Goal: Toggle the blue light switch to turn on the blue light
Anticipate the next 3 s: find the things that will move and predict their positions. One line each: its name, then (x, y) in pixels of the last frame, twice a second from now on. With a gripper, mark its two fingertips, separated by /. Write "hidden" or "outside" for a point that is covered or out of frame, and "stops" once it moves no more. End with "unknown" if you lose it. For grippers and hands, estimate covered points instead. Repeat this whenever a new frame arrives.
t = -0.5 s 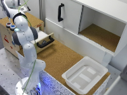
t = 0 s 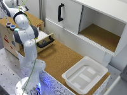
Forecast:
gripper: (15, 17)/(9, 19) (14, 18)/(10, 19) (13, 21)/(13, 21) (13, 23)/(13, 23) (14, 19)/(14, 19) (17, 16)/(11, 18) (17, 15)/(11, 18)

